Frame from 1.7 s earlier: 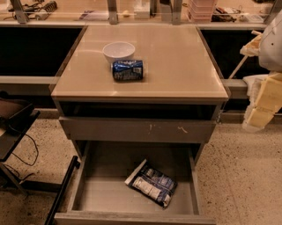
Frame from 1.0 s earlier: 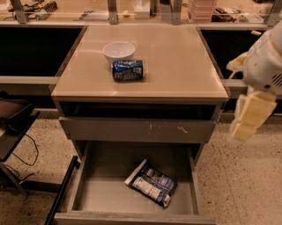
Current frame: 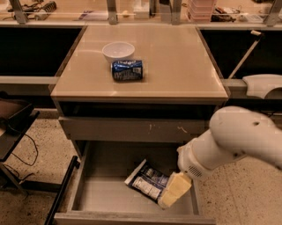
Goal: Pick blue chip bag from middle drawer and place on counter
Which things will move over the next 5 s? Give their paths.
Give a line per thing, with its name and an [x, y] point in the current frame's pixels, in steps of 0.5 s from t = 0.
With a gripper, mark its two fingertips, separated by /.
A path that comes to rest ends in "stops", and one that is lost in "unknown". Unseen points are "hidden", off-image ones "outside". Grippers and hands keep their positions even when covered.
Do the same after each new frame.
robot gripper with yellow fingers: [162, 205]/[178, 150] [156, 201]/[176, 151] [150, 197]/[173, 153] [145, 191]/[171, 153] [143, 182]/[171, 148] [139, 178]/[168, 146] [130, 182]/[157, 151] [123, 185]/[149, 155] [123, 186]/[148, 156] [132, 191]/[155, 166] [134, 194]/[157, 171]

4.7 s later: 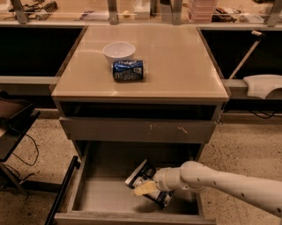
blue chip bag: [152, 184] [152, 184] [153, 184] [153, 184] [153, 185] [153, 184] [153, 184] [150, 185] [144, 191] [147, 185] [150, 180]
robot gripper with yellow fingers: [135, 192]/[157, 169] [134, 196]/[157, 172] [133, 199]/[156, 174] [131, 203]/[155, 176] [127, 207]/[153, 178] [126, 207]/[153, 178] [128, 203]/[152, 178] [133, 194]/[148, 180] [134, 195]/[140, 188] [139, 188]/[144, 182] [143, 182]/[148, 177]

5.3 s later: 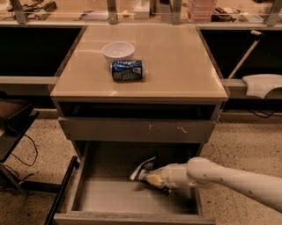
blue chip bag: [152, 176] [168, 164] [174, 160] [195, 157] [213, 162] [224, 167] [222, 152] [218, 116] [213, 67] [210, 39] [205, 29]
robot gripper with yellow fingers: [146, 178]/[150, 173] [163, 165]/[167, 160] [169, 159]/[173, 155] [191, 149]/[195, 145] [210, 152]/[213, 148] [221, 158]/[225, 154] [219, 144]/[224, 139] [215, 110]/[220, 104] [210, 57]/[214, 50] [206, 25]/[211, 18] [201, 15]/[206, 9]

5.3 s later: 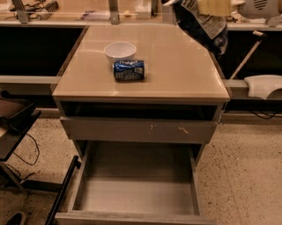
blue chip bag: [201, 19] [200, 27] [198, 43] [194, 55] [190, 53] [195, 45] [200, 43] [197, 50] [193, 55] stops
robot gripper with yellow fingers: [198, 5]/[202, 0] [196, 14]/[200, 9] [193, 32]/[197, 27] [188, 45]/[192, 40] [184, 44]/[188, 39] [189, 36]/[193, 31] [195, 33]/[199, 29] [192, 41]/[196, 36] [188, 45]/[192, 41] stops

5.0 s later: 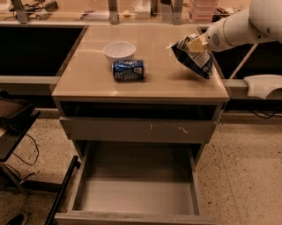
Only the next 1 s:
blue chip bag: [193, 56] [186, 57] [171, 61]
robot gripper with yellow fingers: [187, 46]/[191, 42] [184, 49]/[193, 38] [176, 56]/[198, 30]

